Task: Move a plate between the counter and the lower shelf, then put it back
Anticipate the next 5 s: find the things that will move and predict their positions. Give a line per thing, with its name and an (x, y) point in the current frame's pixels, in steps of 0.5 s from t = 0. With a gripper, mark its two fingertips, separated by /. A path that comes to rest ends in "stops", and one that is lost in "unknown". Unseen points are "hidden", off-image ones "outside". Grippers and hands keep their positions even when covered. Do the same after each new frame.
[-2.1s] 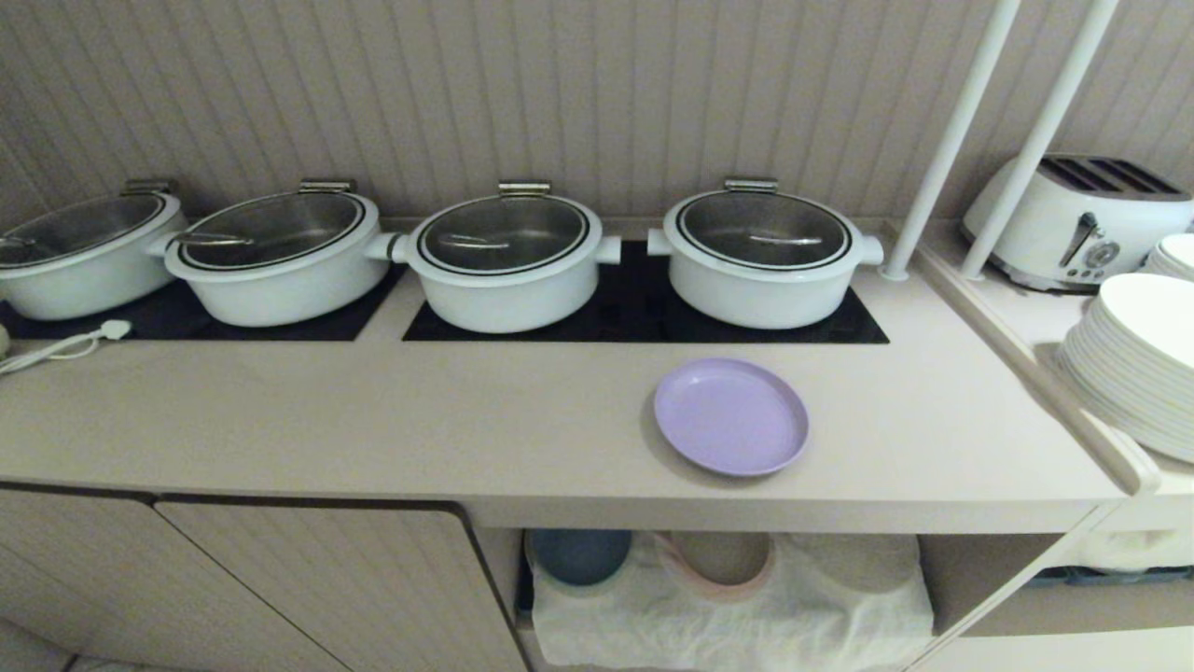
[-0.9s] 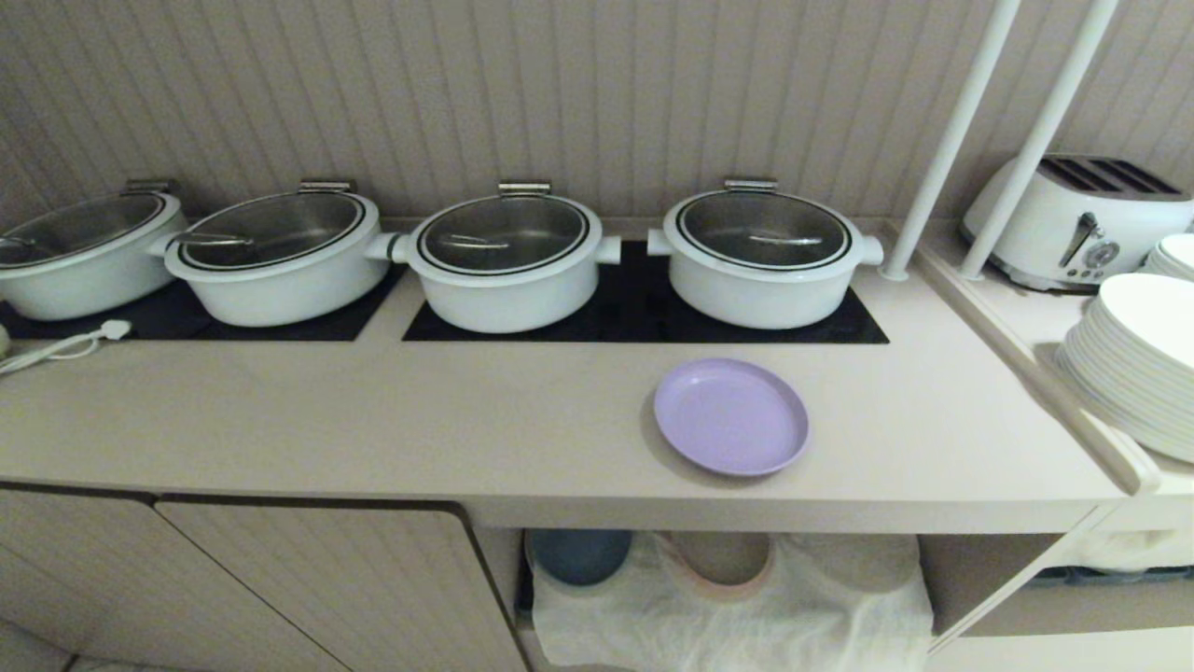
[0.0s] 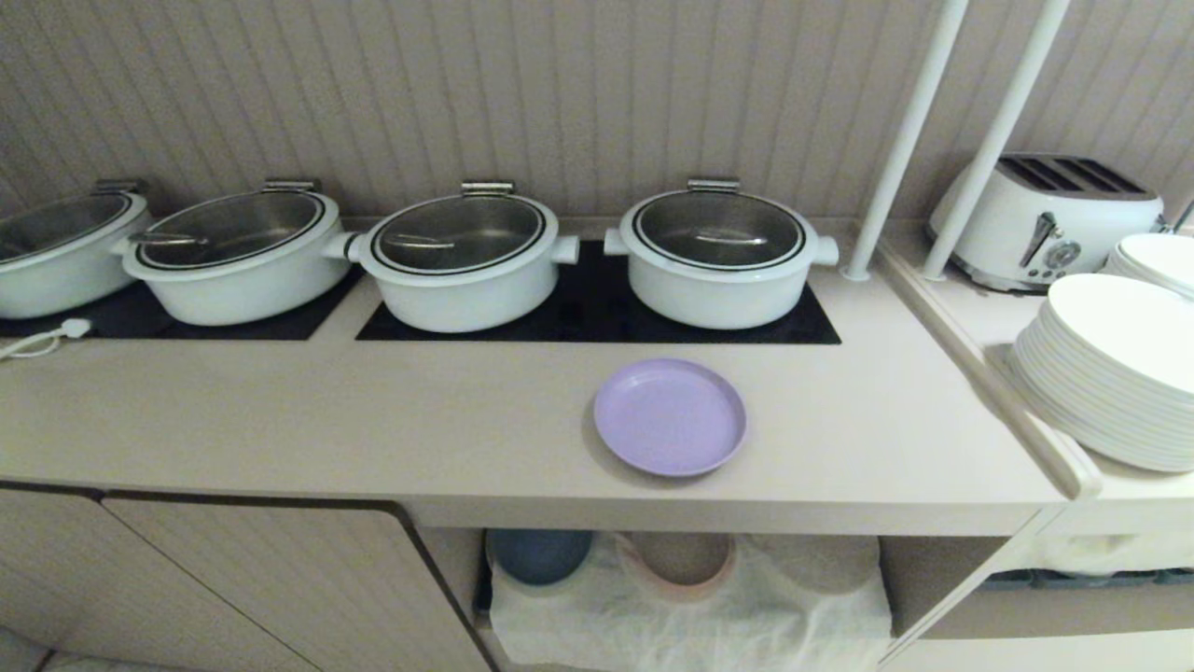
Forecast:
purple plate: (670, 416) (592, 416) (515, 416) (448, 416) (422, 416) stops

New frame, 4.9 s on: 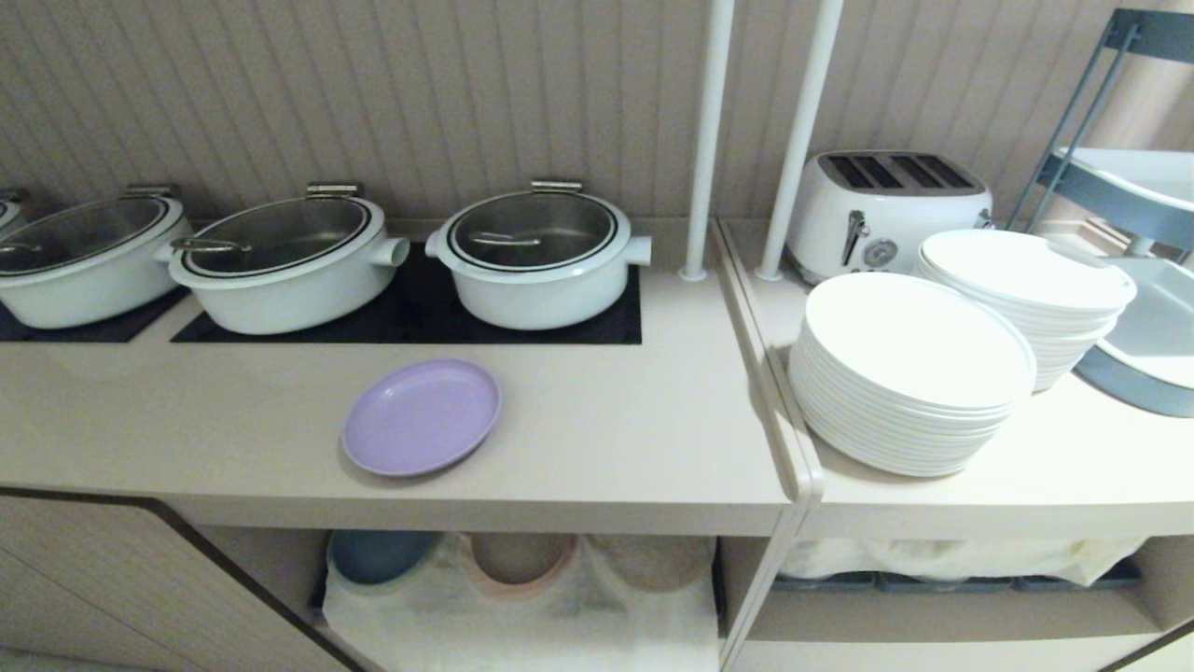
robot's left gripper: outside (17, 667)/(22, 667) (92, 579)/(96, 577) (158, 553)/(163, 551) (200, 526)/(204, 524) (251, 496)/(255, 495) (272, 467)/(275, 466) (294, 446)/(297, 445) (307, 423)/(310, 422) (319, 406)/(339, 398) (307, 411)/(366, 387)

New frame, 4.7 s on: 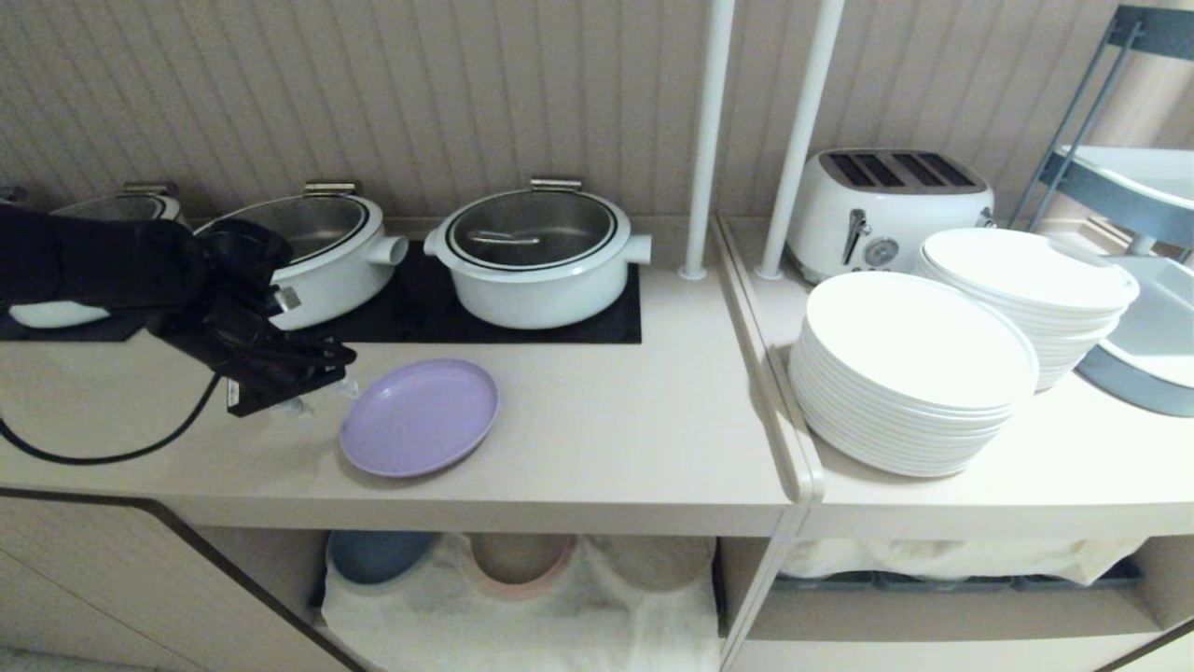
purple plate: (422, 416) (422, 416) (422, 416) (422, 416) (422, 416) (422, 416) (422, 416) (418, 416) (408, 406) (407, 397) (413, 397)
robot's left gripper: (311, 413)/(354, 396) (304, 416)/(371, 389) (303, 427)/(378, 399) (308, 424)/(384, 396) (309, 432)/(386, 403) (307, 441)/(384, 411) (307, 445)/(384, 415) (305, 447)/(381, 418) (327, 441)/(353, 430) (336, 433)/(346, 429) (335, 417)/(340, 415)

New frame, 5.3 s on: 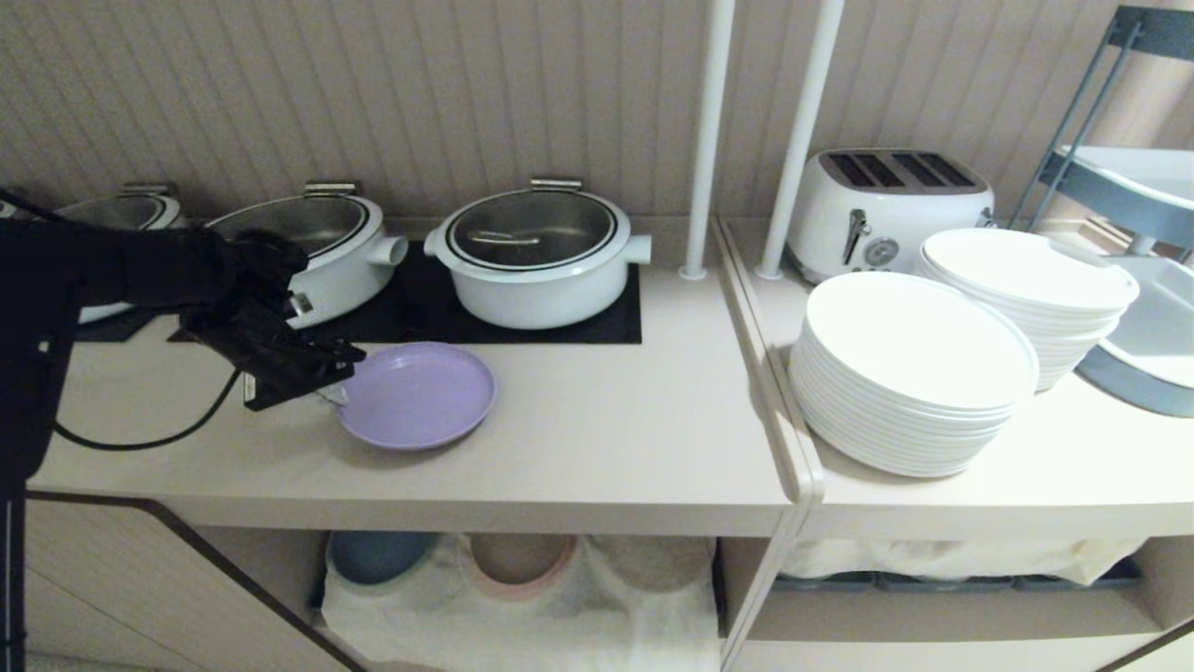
purple plate: (416, 396) (417, 395) (419, 395) (412, 416) (392, 460) (374, 501) (367, 521) (359, 543) (347, 593) (340, 639) (339, 651)
robot's left gripper: (336, 405)/(340, 403) (337, 403)/(342, 401) (334, 413)/(338, 410) (319, 432)/(324, 429) (285, 481)/(291, 478) (256, 521)/(262, 517) (245, 524)/(251, 520) (234, 556)/(240, 553) (214, 607)/(220, 605) outside outside

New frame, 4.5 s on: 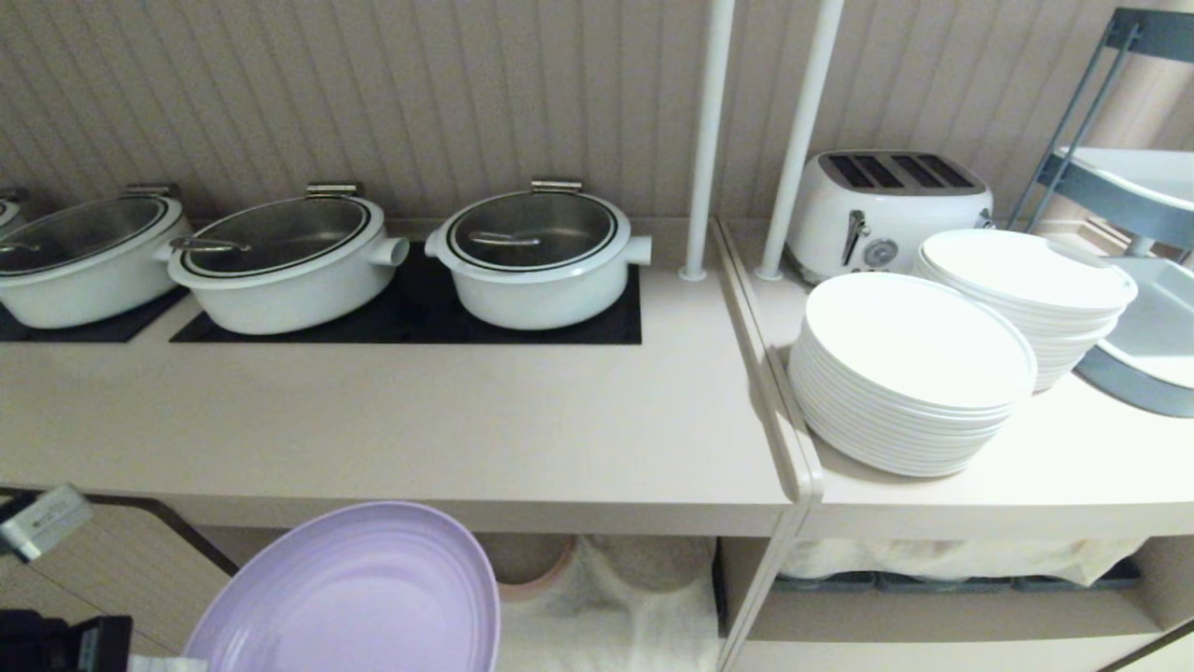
purple plate: (340, 638) (339, 650) (338, 661) (338, 670) stops

